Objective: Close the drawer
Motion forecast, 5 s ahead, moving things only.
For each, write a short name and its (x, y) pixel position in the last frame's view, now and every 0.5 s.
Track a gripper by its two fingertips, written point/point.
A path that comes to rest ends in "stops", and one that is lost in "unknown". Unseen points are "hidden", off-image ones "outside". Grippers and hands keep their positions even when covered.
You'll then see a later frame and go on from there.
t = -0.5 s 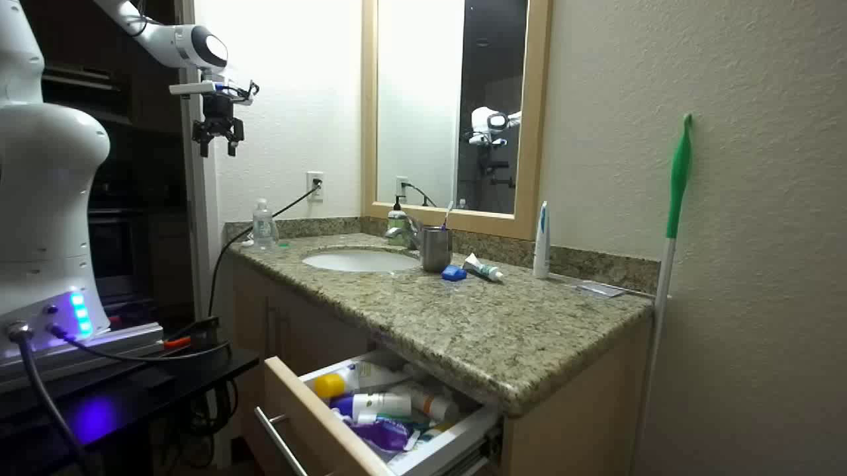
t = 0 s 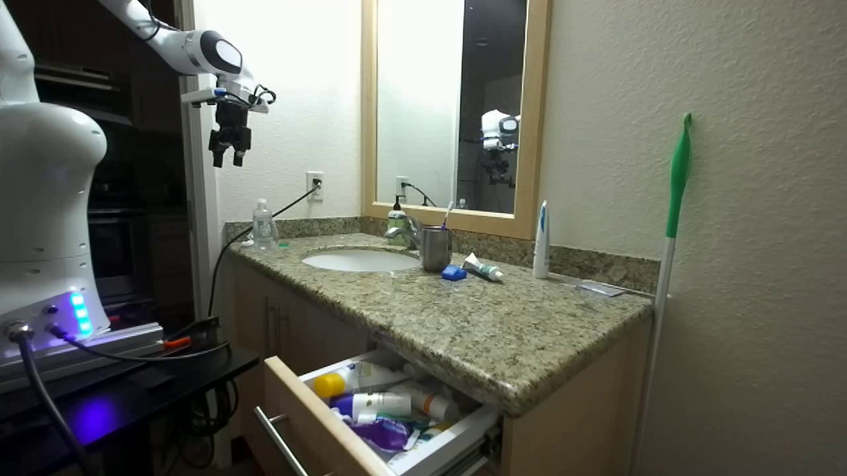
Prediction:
gripper: (239, 166)/(220, 167) (181, 190)/(179, 190) (177, 190)/(182, 191) (201, 185)/(222, 194) (159, 179)/(207, 193) (181, 190)/(231, 202) (54, 212)/(144, 240) outside/(58, 286) (31, 326)/(116, 343) (3, 395)/(63, 432) (110, 420)/(143, 449)

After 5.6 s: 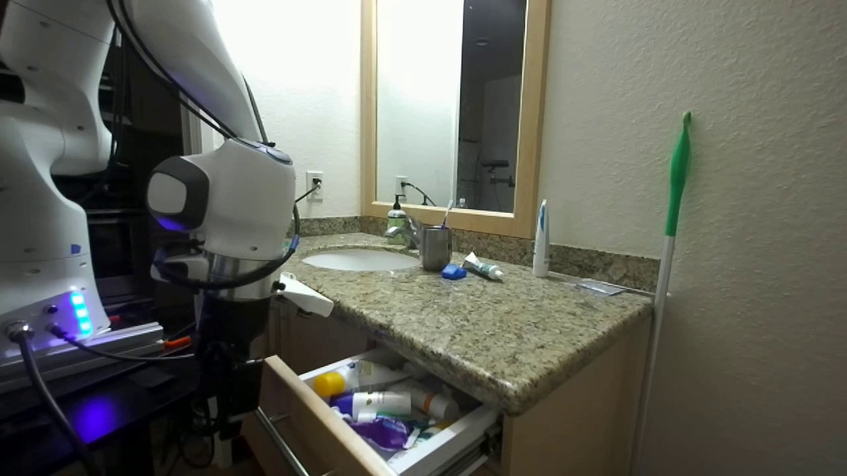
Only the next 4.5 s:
wooden drawer with metal handle: (372, 420) (376, 419) (407, 413) (421, 409) (433, 406) (433, 406) (433, 406) (433, 406) (441, 404) (447, 402)
gripper: (204, 402)/(228, 437) (241, 429)/(255, 459) (303, 443)/(304, 475) (328, 428)/(325, 451) (398, 340)/(399, 342) (392, 320)/(401, 329) (341, 368)/(348, 397) (348, 395)/(354, 422) (393, 393)/(405, 417) (361, 343)/(380, 370)

